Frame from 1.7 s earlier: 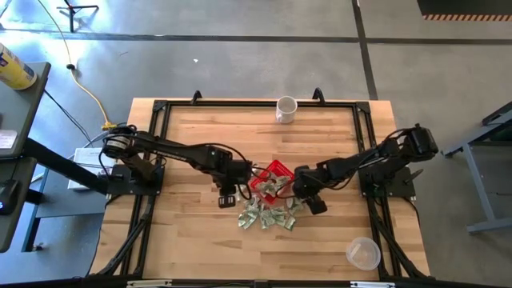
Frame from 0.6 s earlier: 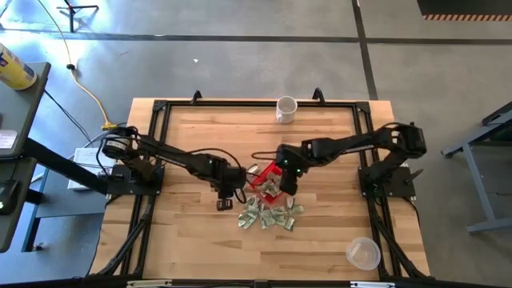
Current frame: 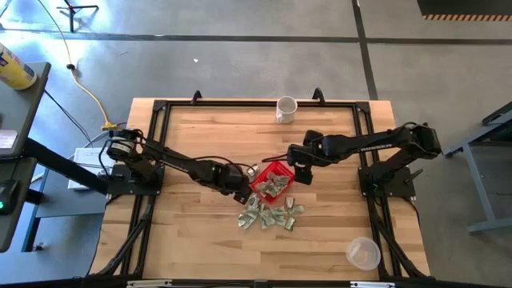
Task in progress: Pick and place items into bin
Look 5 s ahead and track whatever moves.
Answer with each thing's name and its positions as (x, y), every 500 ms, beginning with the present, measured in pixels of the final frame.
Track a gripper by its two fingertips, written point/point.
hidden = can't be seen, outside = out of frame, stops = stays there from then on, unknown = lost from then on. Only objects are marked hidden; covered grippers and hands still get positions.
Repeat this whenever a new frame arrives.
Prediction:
pale green packet: hidden hidden hidden (246, 181) hidden hidden hidden hidden hidden (270, 183) (270, 183)
pale green packet: (297, 209) (297, 209) (297, 209) (297, 209) (297, 209) (297, 209) (297, 209) (297, 209) (297, 209) hidden (294, 189)
robot's left gripper: (231, 186)/(243, 193) (227, 187)/(230, 190) (264, 171)/(264, 172) (270, 176)/(271, 181) (239, 171)/(247, 182) (239, 175)/(248, 180) (245, 175)/(245, 175) (275, 182)/(276, 184) (264, 166)/(268, 178) (234, 162)/(237, 171) (215, 163)/(218, 168)
robot's right gripper: (298, 166)/(302, 150) (304, 164)/(310, 148) (315, 161)/(324, 147) (316, 184)/(322, 169) (312, 174)/(318, 160) (311, 169)/(320, 156) (314, 175)/(323, 162) (310, 193)/(313, 178) (301, 222)/(299, 206) (297, 211)/(297, 202) (310, 212)/(310, 211)

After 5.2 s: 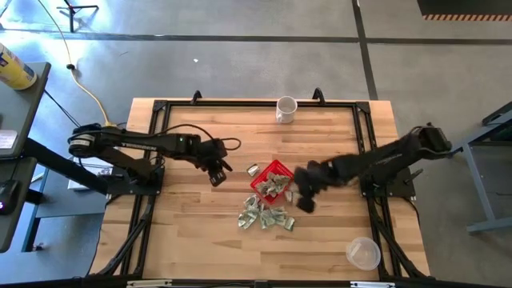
silver packet: (253, 170) (253, 170) hidden hidden (270, 178) stops
pale green packet: (294, 189) (277, 180) stops
pale green packet: (289, 196) (290, 198) (290, 198) (290, 198) (290, 198) (290, 198) hidden hidden hidden (273, 187) (273, 188)
robot's left gripper: (221, 167)/(224, 172) (240, 162)/(244, 169) (253, 162)/(257, 176) (250, 167)/(250, 169) (267, 176)/(267, 180) (261, 163)/(262, 180) (242, 171)/(243, 179) (236, 195)/(236, 199) (243, 191)/(245, 197) (248, 189)/(252, 202) (249, 194)/(250, 199)
robot's right gripper: (297, 193)/(297, 192) (279, 183)/(283, 174) (299, 169)/(306, 158) (312, 184)/(317, 172) (295, 206)/(299, 195) (285, 201)/(292, 192) (294, 195)/(297, 193) (298, 178)/(298, 177) (276, 181)/(279, 176) (291, 180)/(296, 163) (299, 180)/(306, 163)

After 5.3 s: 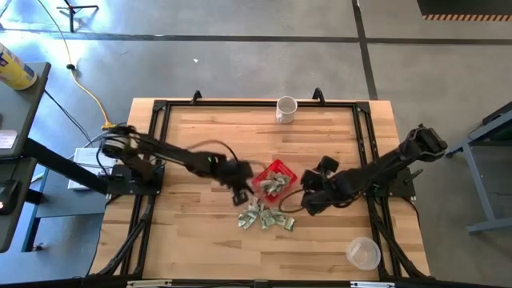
pale green packet: (242, 219) (242, 219) (242, 219) (242, 219) (242, 219) hidden hidden hidden hidden (271, 181) (270, 181)
robot's left gripper: (248, 187)/(249, 189) (272, 178)/(272, 179) (257, 170)/(260, 185) (235, 190)/(240, 208) (237, 196)/(244, 213) (232, 211)/(242, 222) (239, 215)/(245, 219) (238, 202)/(239, 204) (275, 162)/(277, 166) (250, 180)/(253, 191) (224, 207)/(228, 217)
robot's right gripper: (305, 185)/(313, 169) (303, 190)/(311, 173) (303, 211)/(306, 193) (298, 239)/(291, 222) (303, 236)/(295, 219) (307, 232)/(300, 215) (308, 229)/(305, 211) (312, 233)/(314, 215) (312, 226)/(319, 210) (304, 231)/(307, 213) (296, 231)/(292, 214)

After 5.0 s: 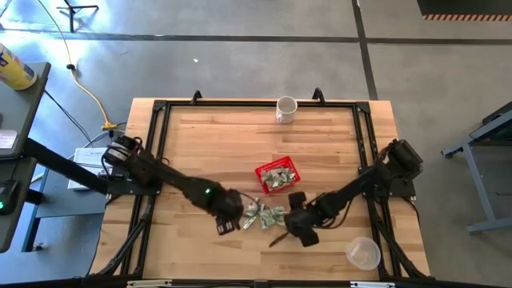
robot's left gripper: (224, 207)/(228, 217) (238, 197)/(243, 207) (228, 170)/(233, 176) (229, 172)/(234, 179) (229, 172)/(234, 179) (229, 172)/(234, 179) (229, 172)/(234, 178) (229, 172)/(234, 178) (229, 172)/(234, 179) (237, 169)/(241, 175) (232, 209)/(234, 217)
robot's right gripper: (296, 231)/(292, 214) (294, 231)/(288, 214) (292, 226)/(291, 218) (290, 221)/(290, 220) (288, 188)/(288, 187) (286, 179)/(286, 179) (284, 175)/(284, 175) (273, 193)/(280, 181) (285, 229)/(285, 213) (285, 230)/(287, 213) (289, 225)/(291, 209)

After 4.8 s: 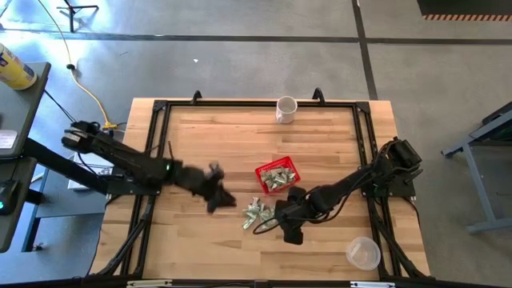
pale green packet: (249, 222) (249, 222) hidden (248, 219) (258, 203) (268, 187) (274, 181) stops
robot's left gripper: (236, 200)/(237, 206) (240, 224)/(243, 234) (251, 219)/(257, 226) (242, 217)/(247, 222) (260, 211)/(262, 213) (280, 172)/(284, 178) (253, 211)/(256, 225) (244, 208)/(244, 220) (246, 208)/(244, 217) (253, 205)/(252, 210) (255, 201)/(249, 214)
robot's right gripper: (285, 228)/(287, 211) (303, 223)/(305, 207) (326, 227)/(327, 211) (333, 224)/(334, 207) (317, 207)/(320, 190) (320, 204)/(325, 188) (320, 208)/(323, 191) (308, 229)/(306, 211) (301, 227)/(303, 210) (293, 215)/(298, 199) (294, 214)/(299, 198)

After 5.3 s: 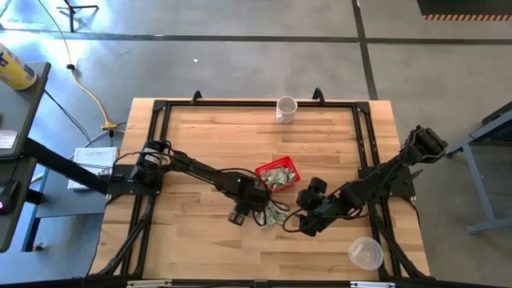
robot's left gripper: (251, 202)/(248, 211) (236, 209)/(235, 212) (275, 168)/(275, 172) (253, 182)/(252, 193) (221, 201)/(223, 210) (216, 204)/(218, 213) (217, 203)/(218, 212) (222, 202)/(224, 211) (223, 199)/(226, 207) stops
robot's right gripper: (295, 214)/(299, 198) (293, 208)/(298, 193) (297, 214)/(306, 202) (290, 225)/(293, 209) (279, 210)/(282, 198) (280, 214)/(282, 205) (278, 213)/(278, 213) (283, 211)/(284, 209) (303, 226)/(302, 209) (297, 232)/(298, 217) (302, 222)/(302, 218)

